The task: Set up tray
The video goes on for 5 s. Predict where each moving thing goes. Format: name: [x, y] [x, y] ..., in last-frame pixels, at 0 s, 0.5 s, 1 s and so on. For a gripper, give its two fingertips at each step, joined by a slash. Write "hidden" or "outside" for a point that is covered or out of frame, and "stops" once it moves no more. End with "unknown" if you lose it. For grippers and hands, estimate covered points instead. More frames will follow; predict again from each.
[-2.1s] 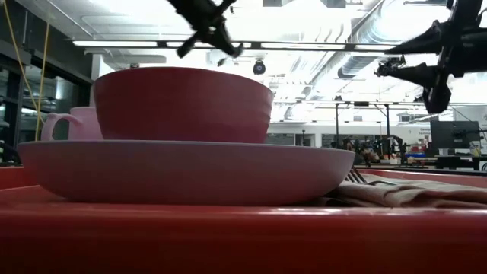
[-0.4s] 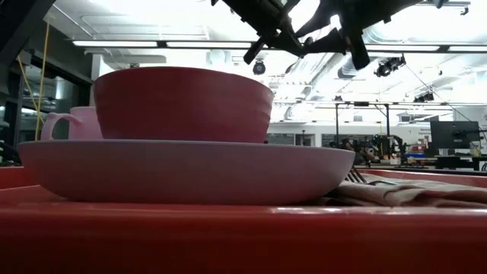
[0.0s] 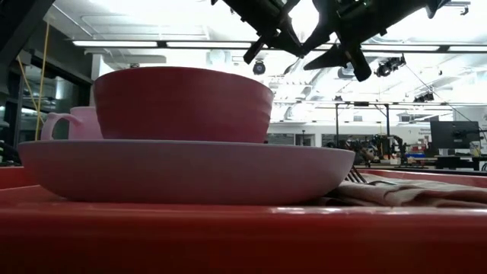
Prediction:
metal spoon: [294, 62] [295, 62] [295, 62] [294, 63] [293, 65] [291, 66] [292, 66] [294, 66] [294, 67] [298, 70] [298, 75]
robot's right gripper: [296, 56]/[303, 66] [294, 56]/[301, 66] [295, 55]/[302, 65] [294, 54]/[301, 64] [292, 55]/[298, 65] [290, 56]/[297, 66] [285, 59]/[292, 69] [285, 64]/[293, 73] [281, 74]/[282, 74] [287, 79]/[287, 79] [295, 77]/[295, 77]

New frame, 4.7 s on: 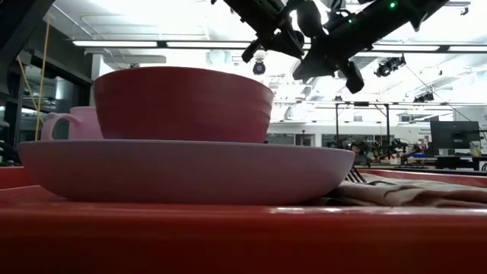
metal spoon: [300, 72] [297, 77] [295, 83] [308, 74] [324, 62] [327, 50] [329, 29] [334, 5] [336, 0] hidden hidden
robot's left gripper: [299, 55]/[303, 52] [298, 56]/[303, 52] [301, 55]/[305, 51] [248, 75]/[252, 73] [203, 86]/[207, 86] [182, 82]/[185, 84] [182, 79]/[185, 81] [221, 75]/[224, 75] [278, 44]/[281, 39] outside outside
robot's right gripper: [293, 77]/[293, 77] [295, 79]/[295, 79] [297, 83]/[297, 83] [301, 71]/[301, 71] [326, 62]/[326, 62] [336, 45]/[336, 45] [333, 21]/[333, 21] outside outside outside outside

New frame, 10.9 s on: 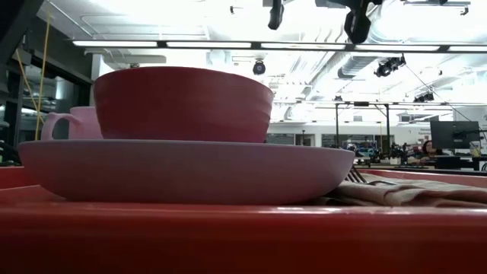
robot's left gripper: outside outside outside [317, 0]/outside outside [309, 11]/outside [285, 38]/[294, 13] [263, 20]/outside [254, 26]/[262, 7] [254, 24]/[260, 3] [258, 10]/outside
robot's right gripper: outside [309, 0]/[309, 0] outside [309, 4]/[309, 4] [309, 4]/[309, 4] outside [321, 8]/[321, 8] [347, 20]/[347, 20] [362, 33]/[362, 33] [362, 47]/[362, 47] [362, 49]/[362, 49]

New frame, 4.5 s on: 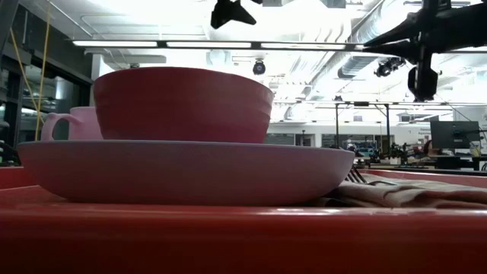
robot's left gripper: [254, 24]/[260, 3] [258, 10]/outside [206, 6]/outside [187, 21]/outside [166, 50]/[159, 24] [160, 69]/[154, 45] [153, 86]/[151, 62] [151, 60]/[144, 35] [139, 50]/[127, 22] [135, 60]/[123, 32] [133, 62]/[120, 34]
robot's right gripper: [362, 47]/[362, 47] [362, 49]/[362, 49] [360, 57]/[360, 57] [350, 60]/[350, 61] [342, 63]/[343, 65] [343, 28]/[343, 36] [342, 38]/[344, 46] [325, 64]/[336, 74] [306, 120]/[322, 126] [339, 149]/[356, 149] [343, 148]/[357, 148]

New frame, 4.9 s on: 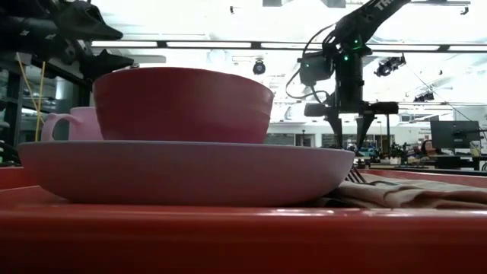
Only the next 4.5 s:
metal table knife: hidden hidden hidden hidden hidden hidden [350, 157] [342, 142] [345, 127] [348, 117]
robot's left gripper: [134, 63]/[122, 36] [128, 52]/[111, 24] [121, 45]/[101, 15] [119, 53]/[101, 24] [116, 55]/[97, 26] [116, 55]/[97, 26] [114, 54]/[94, 24] [112, 54]/[90, 24] [105, 50]/[79, 17] [103, 39]/[71, 7]
robot's right gripper: [342, 149]/[357, 148] [350, 163]/[367, 163] [341, 176]/[357, 179] [346, 174]/[358, 176] [353, 186]/[360, 187] [359, 186]/[359, 186] [348, 168]/[348, 168] [340, 145]/[340, 145] [337, 135]/[337, 135] [344, 128]/[344, 128]

